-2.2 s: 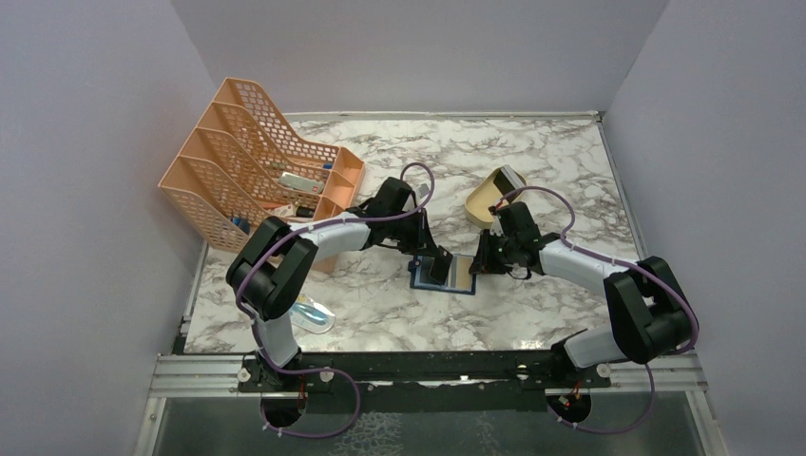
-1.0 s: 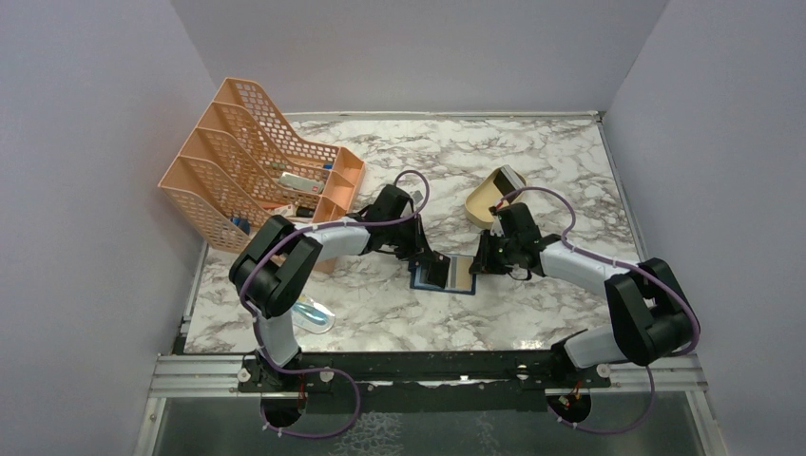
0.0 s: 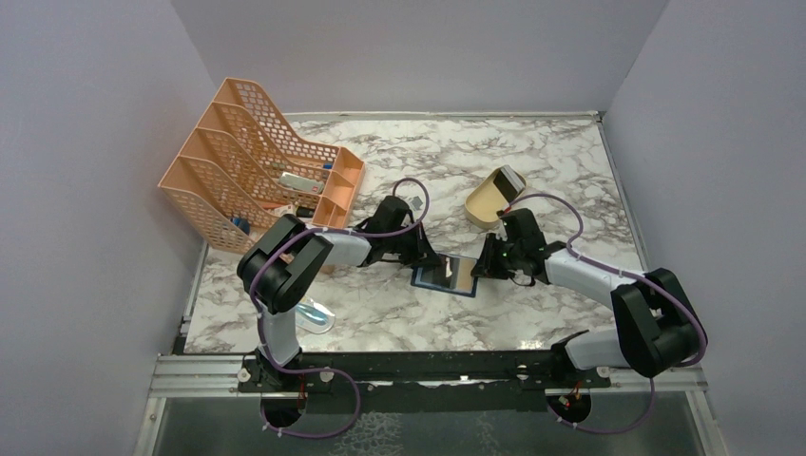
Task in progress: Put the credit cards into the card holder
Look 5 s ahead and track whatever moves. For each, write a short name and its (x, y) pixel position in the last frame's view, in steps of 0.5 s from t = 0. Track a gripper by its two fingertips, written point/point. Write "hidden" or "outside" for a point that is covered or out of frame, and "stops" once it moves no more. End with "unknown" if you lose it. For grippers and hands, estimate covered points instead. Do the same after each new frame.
robot's left gripper: (440, 261)/(440, 261) (443, 262)/(443, 262) (436, 263)/(448, 259) (438, 265)/(451, 262) (442, 270)/(454, 268) (446, 268)/(457, 266) (447, 267)/(461, 265) (433, 264)/(451, 262) (424, 256)/(443, 253) (413, 260)/(433, 257) (408, 261)/(429, 258)
robot's right gripper: (473, 272)/(478, 273) (471, 272)/(478, 274) (473, 271)/(478, 273) (473, 279)/(479, 281) (470, 278)/(474, 278) (469, 276)/(472, 277) (467, 270)/(474, 271) (472, 267)/(478, 268) (456, 263)/(461, 263) (451, 272)/(456, 272) (452, 272)/(456, 273)

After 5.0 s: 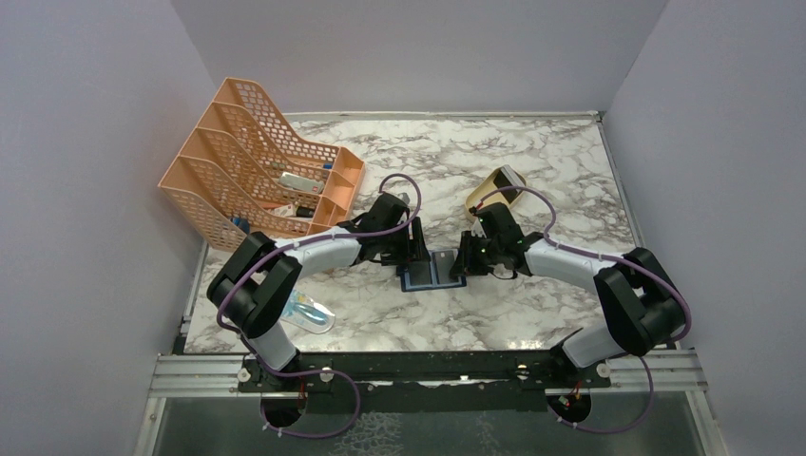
robot's left gripper: (408, 261)/(429, 258) (407, 262)/(428, 259) (413, 260)/(433, 257) (429, 253)/(446, 249) (438, 256)/(454, 252) (430, 264)/(447, 262) (403, 257)/(424, 262) (388, 260)/(411, 266) (382, 259)/(405, 263) (381, 269)/(404, 273) (385, 269)/(407, 273)
robot's right gripper: (452, 272)/(456, 273) (452, 272)/(456, 273) (452, 272)/(456, 273) (453, 273)/(457, 273) (466, 255)/(472, 256) (475, 204)/(488, 203) (489, 172)/(505, 168) (500, 176)/(515, 169) (510, 174)/(520, 169) (512, 172)/(514, 171) (502, 171)/(504, 171)

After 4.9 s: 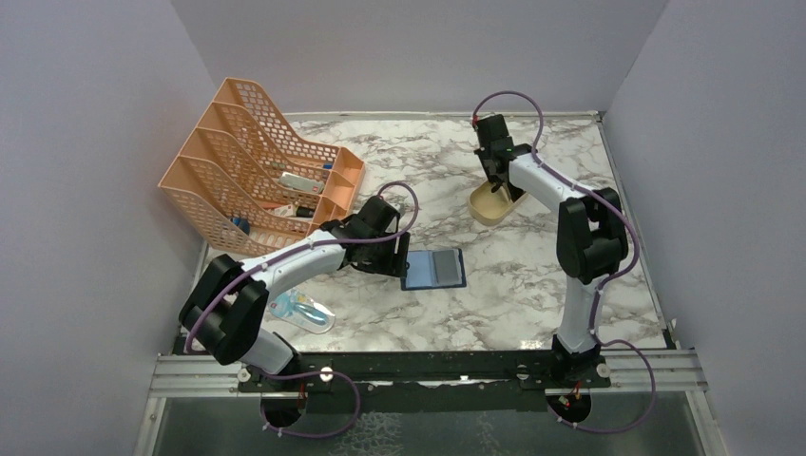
black credit card: hidden hidden hidden hidden (511, 190) (516, 190) (520, 189) (519, 187) (468, 227) (443, 248) (442, 257)
robot's left gripper: (384, 271)/(405, 275) (388, 264)/(410, 267) (384, 258)/(406, 263) (380, 258)/(402, 263) (378, 260)/(400, 266) (378, 260)/(400, 267) (378, 262)/(400, 268) (383, 262)/(404, 267) (396, 268)/(415, 271) (402, 274)/(413, 275) (400, 276)/(403, 276)
robot's right gripper: (503, 174)/(504, 173) (500, 175)/(501, 174) (487, 193)/(490, 193) (492, 188)/(511, 181) (505, 179)/(522, 171) (513, 174)/(520, 170) (514, 170)/(515, 169) (509, 163)/(510, 162) (477, 206)/(478, 206) (448, 235)/(449, 236) (443, 250)/(444, 250)

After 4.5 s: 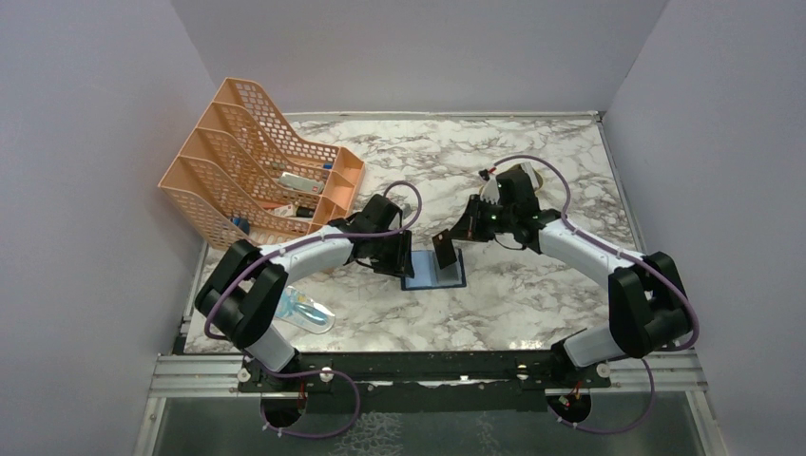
black credit card: (443, 248) (442, 257) (441, 265) (444, 265) (445, 266) (441, 265) (437, 263) (441, 265) (442, 266) (447, 266) (451, 265)
robot's right gripper: (448, 236)/(449, 236) (443, 250)/(444, 250) (445, 254)/(446, 254) (449, 253)/(450, 253) (448, 253)/(449, 253) (444, 253)/(445, 253) (440, 252)/(441, 252) (433, 252)/(443, 254) (435, 259)/(445, 260) (426, 266)/(436, 266) (428, 263)/(441, 264)

